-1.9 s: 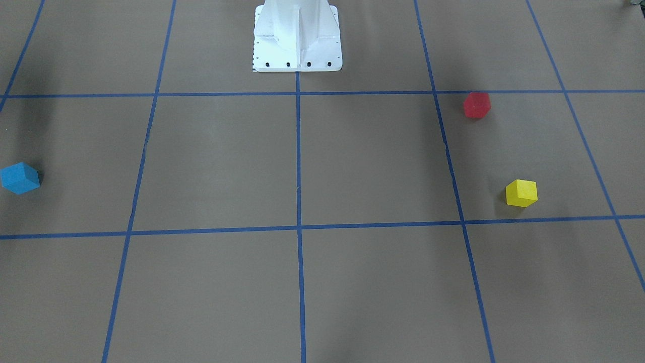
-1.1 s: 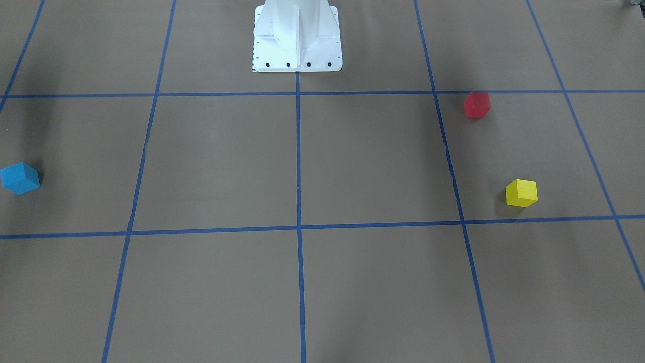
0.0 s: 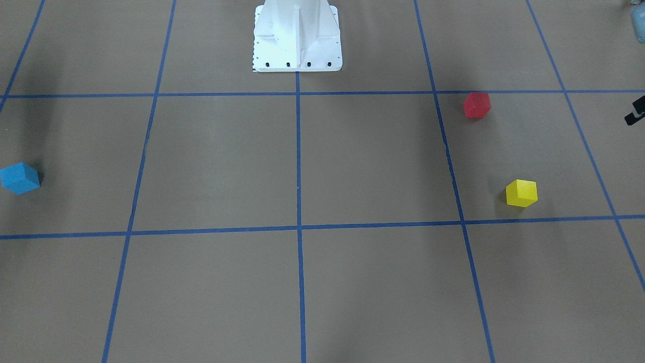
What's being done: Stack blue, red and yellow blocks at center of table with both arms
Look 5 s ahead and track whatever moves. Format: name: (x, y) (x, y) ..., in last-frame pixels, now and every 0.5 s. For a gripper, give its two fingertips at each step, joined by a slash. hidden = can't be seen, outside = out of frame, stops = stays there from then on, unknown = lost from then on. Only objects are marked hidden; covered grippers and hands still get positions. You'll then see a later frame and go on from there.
blue block: (20, 178) (20, 178) (20, 178) (20, 178) (20, 178) (20, 178) (20, 178) (92, 179) (177, 179) (250, 179) (271, 179)
robot's left gripper: outside/(629, 122) (619, 125)/(585, 124) (613, 124)/(578, 122) (612, 124)/(578, 122) (612, 124)/(578, 122) (613, 123)/(578, 121) (613, 123)/(578, 121) (609, 121)/(575, 118) (591, 120)/(558, 118) stops
robot's right gripper: outside outside (9, 157)/outside (25, 167)/outside (30, 169)/outside (34, 169)/outside (32, 173)/(10, 181) (65, 177)/(42, 184) (170, 182)/(149, 185) (269, 177)/(248, 178) (299, 178)/(279, 177)

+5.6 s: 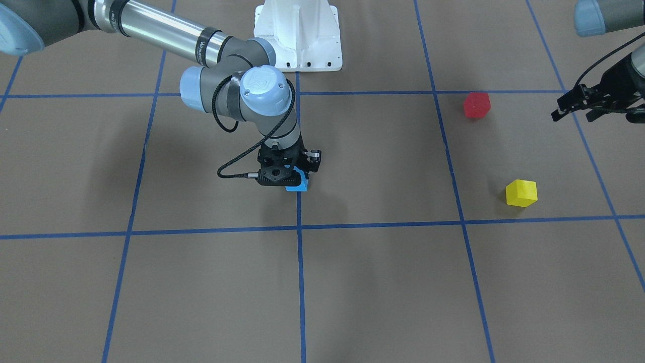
robot's left gripper: (587, 119)/(554, 118) (587, 119)/(554, 118) (587, 119)/(554, 118) (587, 119)/(554, 118) (586, 118)/(554, 118) (579, 116)/(546, 117) (534, 96)/(501, 100) (509, 88)/(477, 89) (501, 96)/(469, 94) (498, 99)/(467, 98) (492, 103)/(462, 101)
robot's right gripper: (307, 178)/(287, 177) (307, 176)/(287, 177) (307, 175)/(287, 176) (307, 175)/(287, 176) (306, 176)/(285, 177) (314, 173)/(280, 176) (302, 162)/(266, 166) (274, 152)/(237, 156) (266, 155)/(229, 158) stops

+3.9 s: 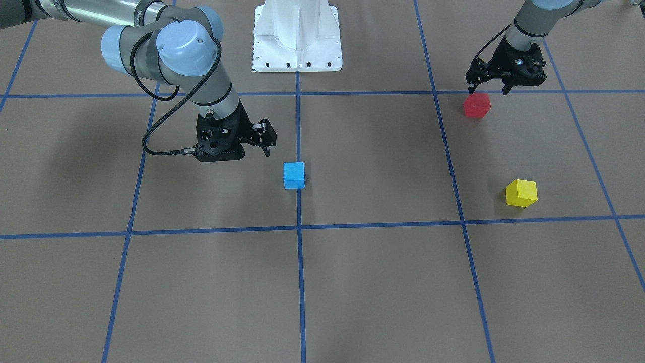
red block: (477, 105) (477, 105) (477, 105) (476, 105) (463, 102) (441, 97) (373, 112) (313, 144) (298, 157) (296, 164) (296, 166)
robot's left gripper: (502, 94)/(470, 93) (498, 98)/(467, 97) (494, 102)/(464, 100) (487, 106)/(459, 104) (475, 100)/(458, 98) (445, 97)/(428, 94) (376, 114)/(356, 112) (316, 147)/(293, 146) (311, 160)/(290, 158) (307, 166)/(285, 165) (307, 168)/(286, 168)
robot's right gripper: (267, 155)/(230, 158) (265, 156)/(228, 159) (265, 157)/(228, 159) (260, 155)/(223, 158) (258, 156)/(220, 158) (218, 156)/(180, 158) (153, 161)/(113, 165) (114, 164)/(73, 167) (109, 164)/(67, 167) stops

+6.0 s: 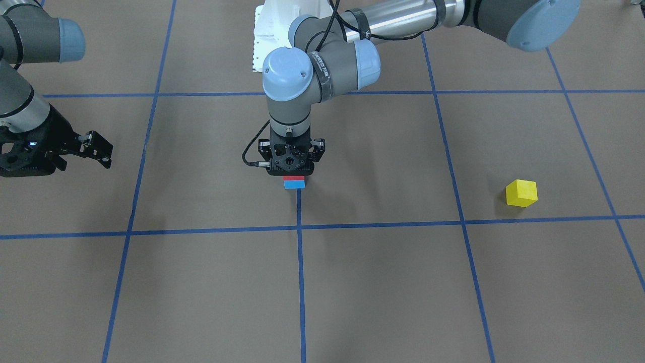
robot's left gripper: (304, 168)/(283, 168) (304, 169)/(283, 169) (304, 170)/(283, 169) (304, 169)/(283, 169) (311, 167)/(275, 166) (324, 155)/(286, 153) (431, 157)/(393, 150) (541, 194)/(504, 182) (554, 202)/(518, 190) (551, 199)/(515, 190) (548, 197)/(513, 192)

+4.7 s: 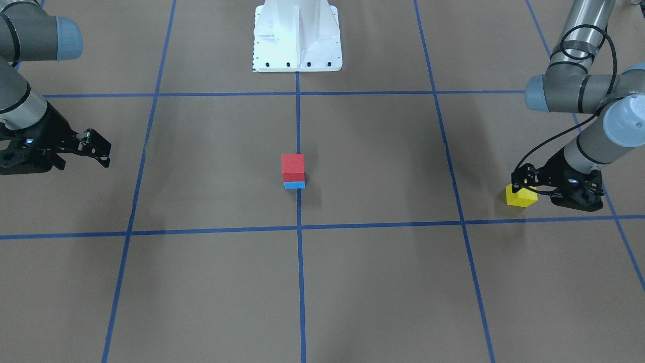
yellow block: (521, 193) (521, 193) (515, 193) (508, 193) (481, 188) (399, 165) (316, 142) (299, 145) (293, 151) (292, 155) (292, 156)
robot's left gripper: (550, 197)/(514, 190) (546, 197)/(511, 192) (534, 195)/(500, 189) (527, 196)/(499, 191) (500, 196)/(481, 192) (401, 169)/(380, 169) (322, 141)/(301, 141) (299, 149)/(277, 151) (301, 154)/(279, 155) (303, 158)/(281, 159) (303, 160)/(281, 161)
robot's right gripper: (107, 165)/(66, 167) (108, 165)/(66, 167) (108, 164)/(66, 167) (107, 164)/(66, 166) (106, 164)/(64, 166) (74, 164)/(31, 167) (33, 158)/outside (28, 158)/outside stops

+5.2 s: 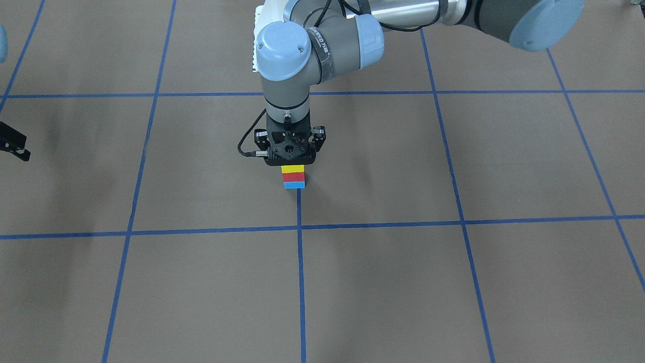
robot's left gripper: (303, 160)/(281, 161) (303, 160)/(281, 161) (303, 160)/(281, 161) (303, 160)/(281, 161) (310, 158)/(274, 159) (336, 136)/(296, 135) (468, 119)/(428, 113) (604, 147)/(562, 137) outside/(612, 133) outside/(624, 129) outside/(638, 128)
robot's right gripper: (27, 158)/outside (27, 158)/outside (27, 158)/outside (28, 158)/outside (29, 159)/outside (25, 159)/outside outside outside outside stops

